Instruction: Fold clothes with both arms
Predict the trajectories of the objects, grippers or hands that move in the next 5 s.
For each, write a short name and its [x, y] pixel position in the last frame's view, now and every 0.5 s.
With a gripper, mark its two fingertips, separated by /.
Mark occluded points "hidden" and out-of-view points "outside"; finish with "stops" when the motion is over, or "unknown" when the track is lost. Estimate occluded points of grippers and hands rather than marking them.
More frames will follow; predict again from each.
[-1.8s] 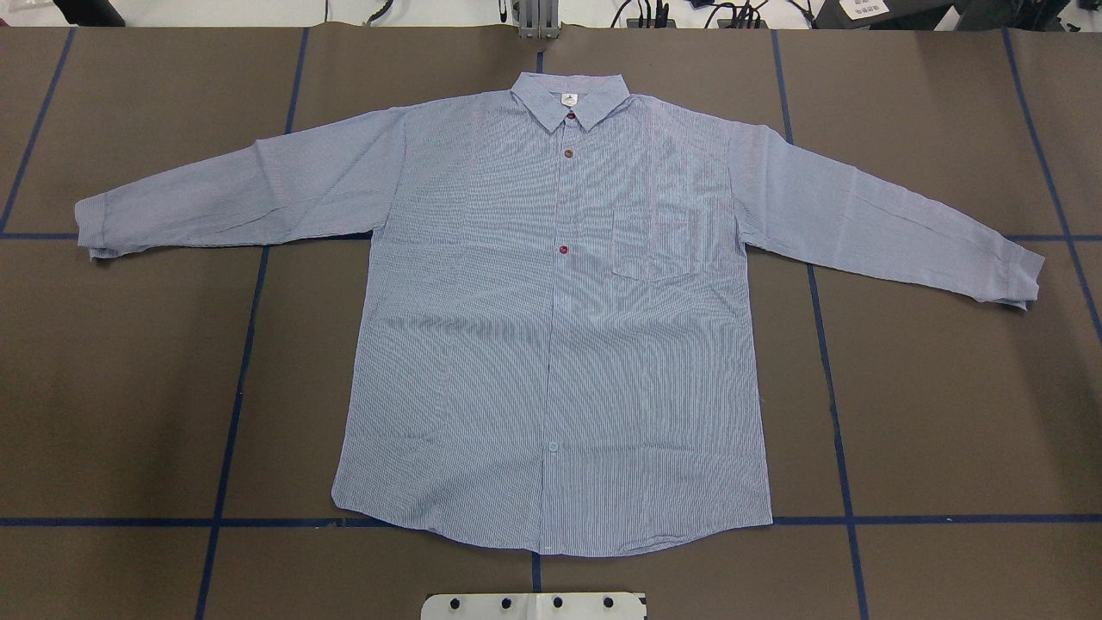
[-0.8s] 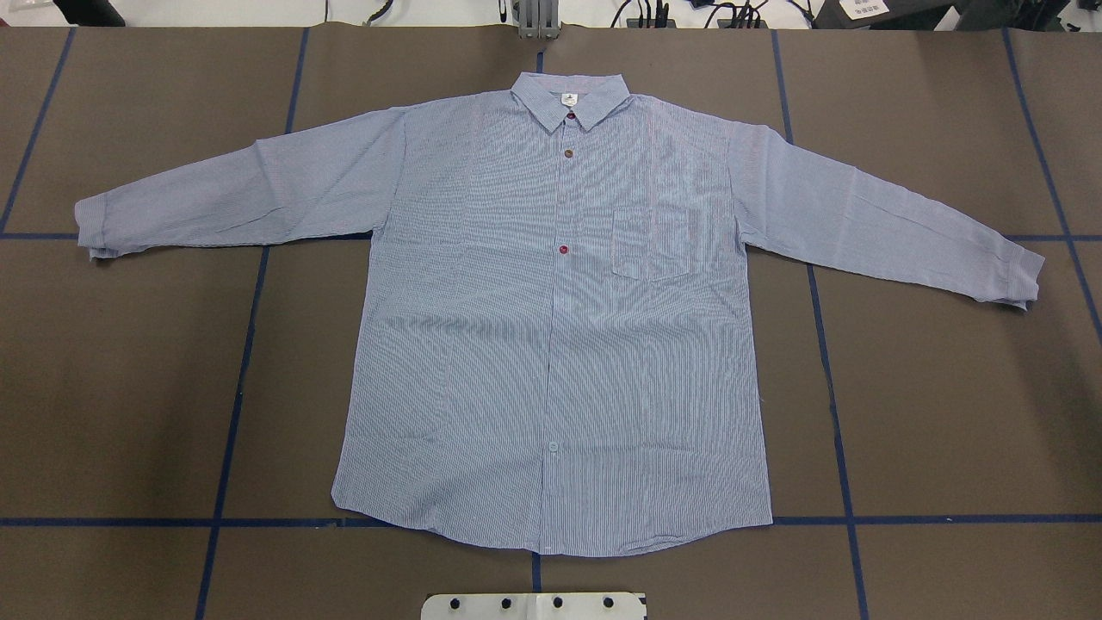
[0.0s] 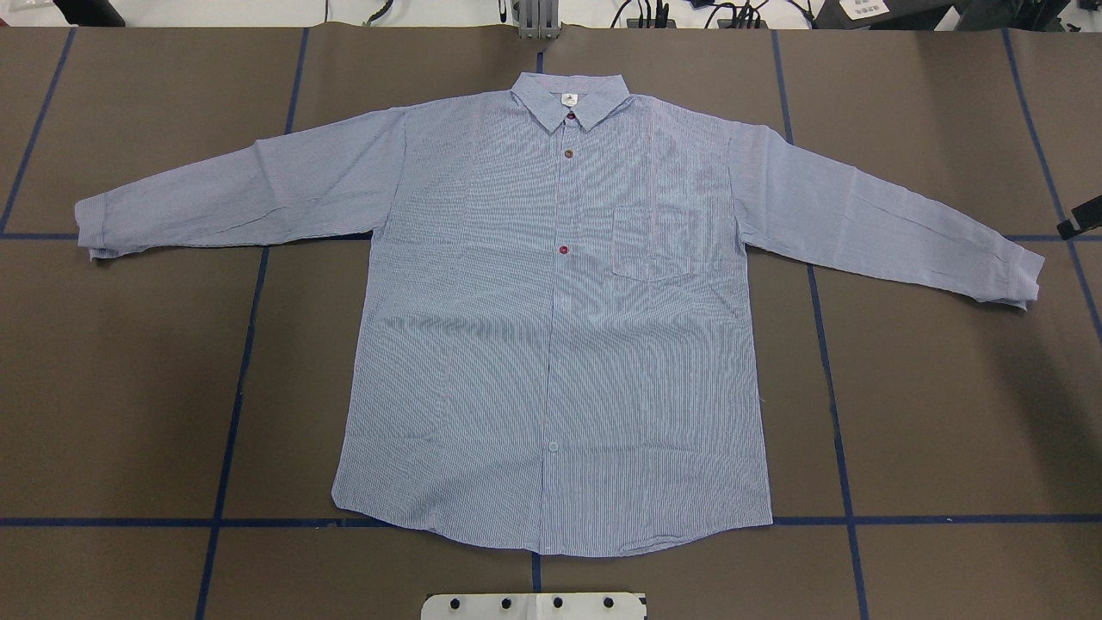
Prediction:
robot's right gripper: [1061, 223]/outside [1012, 240]/[1063, 226] [995, 254]/[1047, 241] [1000, 267]/[1053, 255] [996, 281]/[1049, 269] [1000, 285]/[1040, 276] [1004, 278]/[1016, 275] [994, 264]/[998, 263] [973, 215]/[977, 213] [911, 124]/[914, 123] [749, 96]/[752, 95]

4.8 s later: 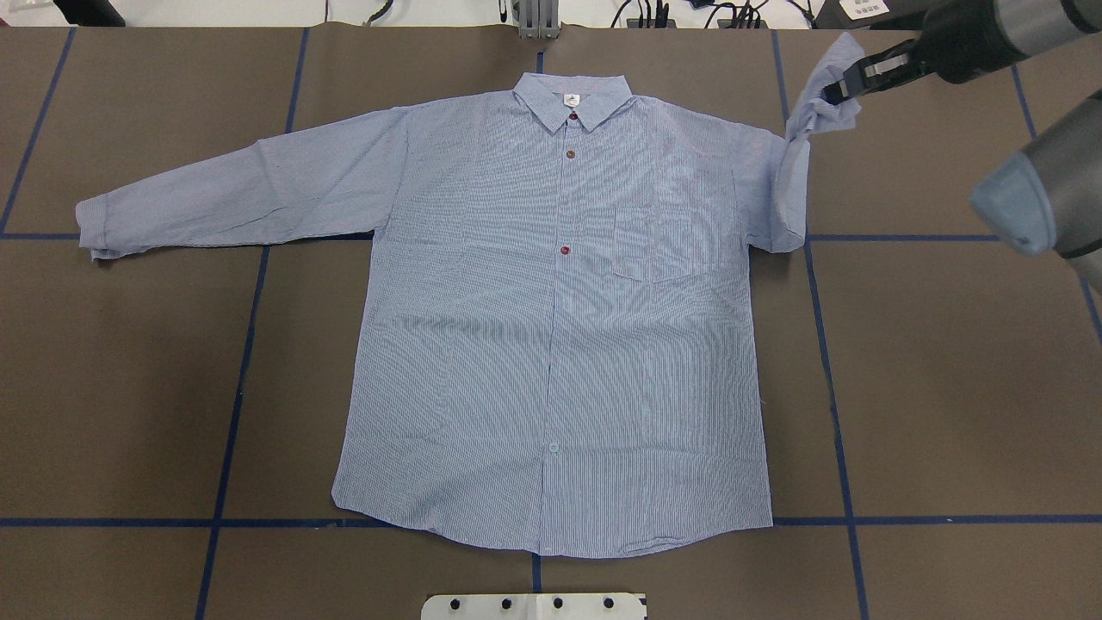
robot's left gripper: outside outside outside outside outside outside outside outside/[30, 183] [17, 202]/[79, 201] [32, 207]/[92, 203] [71, 225]/[120, 223]
robot's right gripper: [814, 96]/[818, 95] [651, 91]/[655, 90] [584, 108]/[588, 107] [549, 145]/[552, 144] [524, 164]/[529, 162] [465, 168]/[511, 147] [474, 150]/[530, 131] [525, 122]/[588, 110] [620, 122]/[690, 116] [652, 134]/[722, 128] [654, 134]/[724, 127]

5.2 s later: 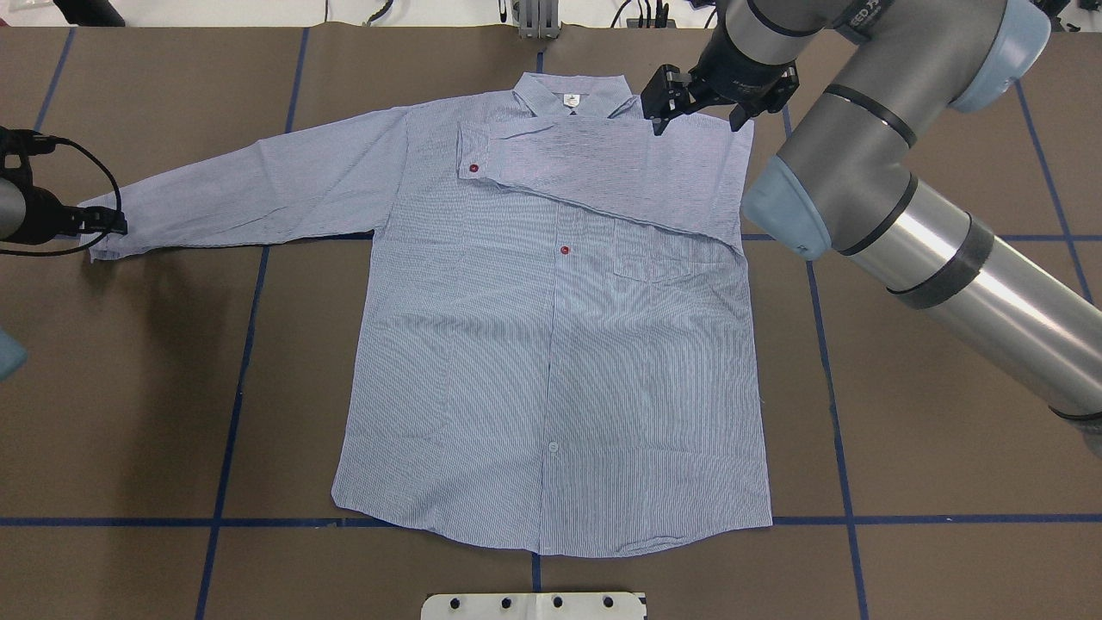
light blue striped shirt: [525, 308] [525, 308] [525, 308] [524, 308] [521, 308] [519, 307] [522, 305] [533, 308] [542, 313] [547, 317] [550, 320]
robot's left gripper: [73, 228]/[122, 227] [70, 232]/[118, 232] [69, 233]/[114, 233] [75, 233]/[112, 232] [92, 226]/[99, 226] [84, 186]/[86, 186] [115, 101]/[116, 100] [209, 31]/[210, 31] [342, 44]/[344, 44] [424, 66]/[425, 65] [459, 85]/[460, 84]
robot's right gripper: [653, 133]/[723, 126] [651, 131]/[721, 125] [652, 132]/[722, 126] [654, 132]/[724, 125] [656, 131]/[725, 124] [663, 133]/[732, 127] [710, 152]/[778, 145] [782, 171]/[849, 159] [841, 177]/[905, 164] stops

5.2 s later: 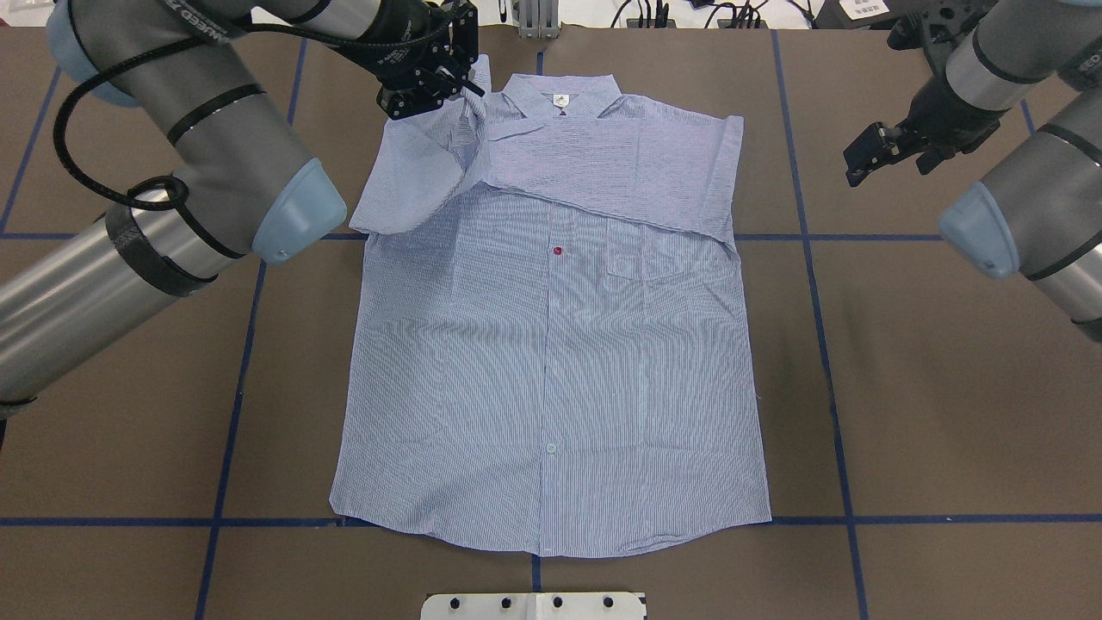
robot's left gripper: [476, 96]/[477, 95] [511, 132]/[512, 130] [523, 117]/[524, 116] [546, 101]/[546, 99] [543, 95]/[544, 93] [584, 135]/[584, 133] [609, 203]/[610, 202] [629, 204]/[630, 203] [633, 205]/[634, 204] [649, 209]/[662, 206] [648, 226]/[710, 212]
robot's right gripper: [847, 178]/[912, 164] [847, 179]/[911, 165] [850, 182]/[914, 169] [852, 183]/[916, 171] [852, 184]/[916, 171] [853, 184]/[916, 172] stops

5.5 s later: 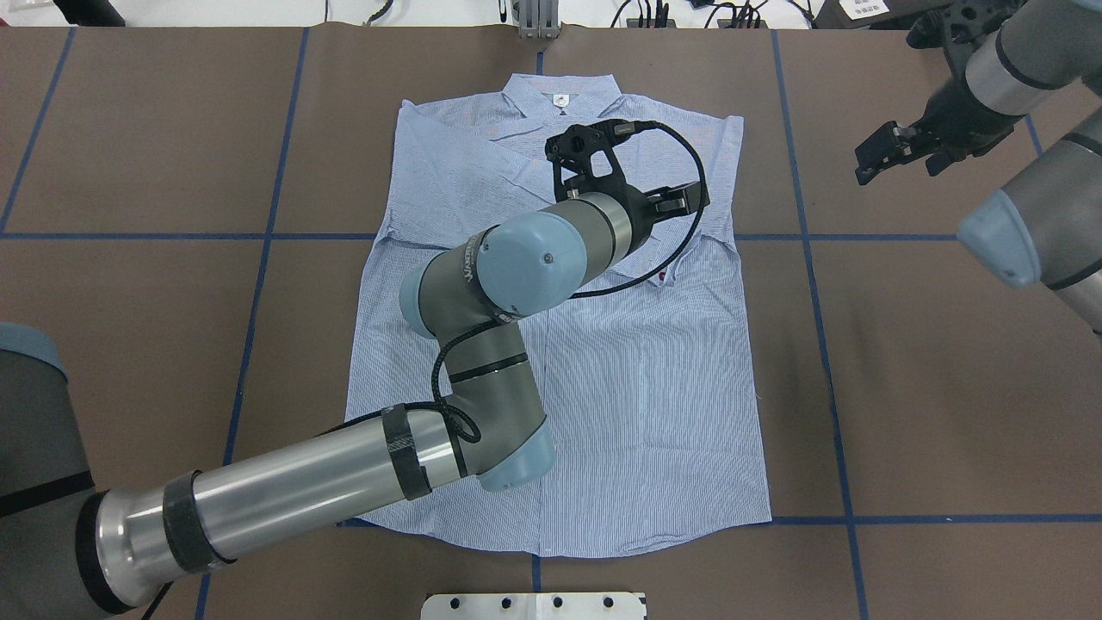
robot's left gripper: [625, 205]/[690, 191] [536, 175]/[597, 163] [457, 156]/[517, 145] [402, 83]/[462, 77] [369, 42]/[423, 37] [370, 50]/[413, 46] [402, 98]/[438, 96] [389, 73]/[407, 72] [379, 71]/[408, 70] [387, 91]/[427, 91] [398, 99]/[423, 99]
robot's right gripper: [856, 176]/[921, 166] [816, 213]/[882, 211] [762, 258]/[829, 261] [745, 277]/[812, 280] [714, 317]/[782, 321] [702, 342]/[771, 346] stops

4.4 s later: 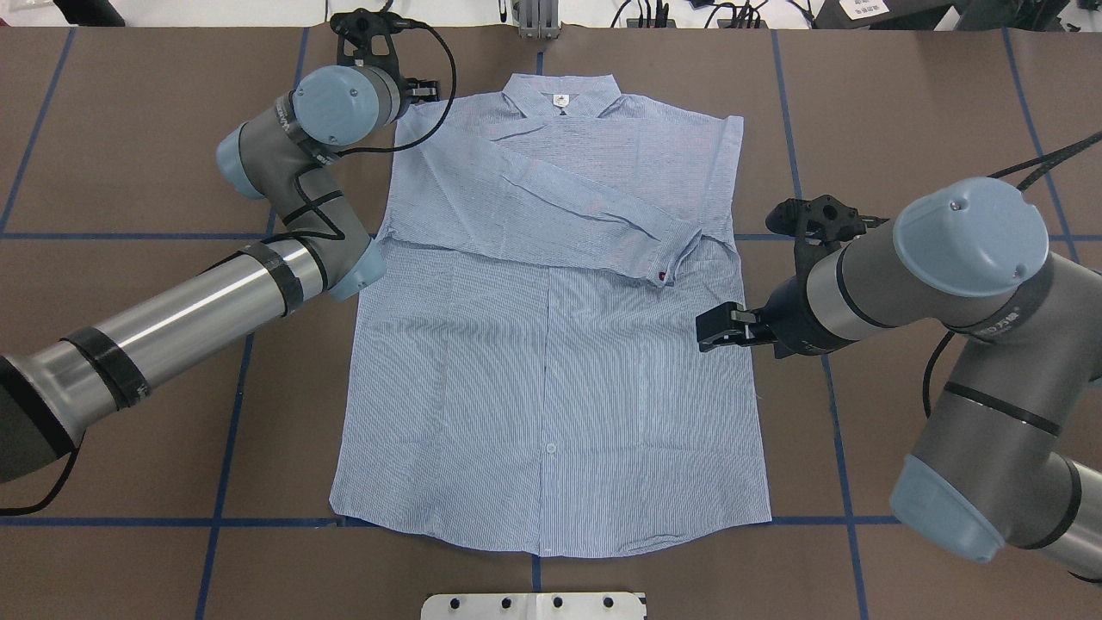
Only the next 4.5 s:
robot's left gripper: [384, 88]/[425, 87] [394, 100]/[427, 100] [401, 91]/[401, 91] [380, 88]/[380, 88] [370, 90]/[372, 90] [355, 76]/[397, 73] [347, 123]/[403, 113] [333, 154]/[388, 139] [346, 176]/[401, 159] [345, 178]/[400, 161]
robot's right gripper: [704, 345]/[772, 348] [704, 345]/[772, 349] [704, 346]/[772, 349] [704, 345]/[772, 349] [704, 345]/[772, 349] [703, 345]/[772, 348] [691, 366]/[760, 368] [684, 434]/[752, 433] [715, 467]/[783, 466] [723, 476]/[785, 475]

